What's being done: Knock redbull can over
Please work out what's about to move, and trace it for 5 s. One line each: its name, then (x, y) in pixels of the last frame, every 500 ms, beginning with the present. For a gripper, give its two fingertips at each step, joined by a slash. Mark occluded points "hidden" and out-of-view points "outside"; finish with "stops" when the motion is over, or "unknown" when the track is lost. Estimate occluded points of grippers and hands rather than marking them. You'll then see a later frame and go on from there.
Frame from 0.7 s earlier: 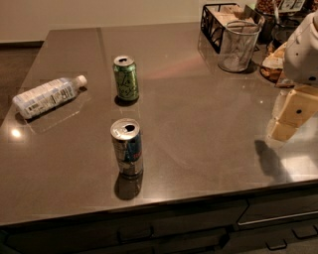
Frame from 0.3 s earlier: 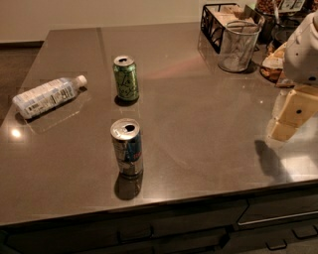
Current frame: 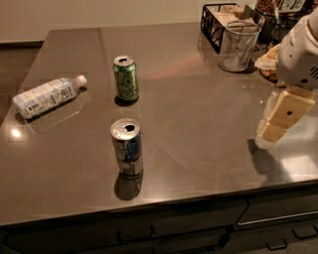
blue and silver Red Bull can: (128, 148) (128, 148) (128, 148) (128, 148) (128, 148) (128, 148) (127, 147) (131, 142) (145, 130) (155, 121) (157, 122)
robot gripper: (262, 146)/(255, 64) (234, 150)/(228, 72) (203, 158)/(199, 83) (172, 169)/(168, 97) (149, 173)/(145, 101) (130, 172)/(127, 106) (118, 159)/(117, 116) (114, 145)/(114, 120) (126, 132)/(125, 110) (136, 125)/(134, 105) (139, 129)/(138, 108)

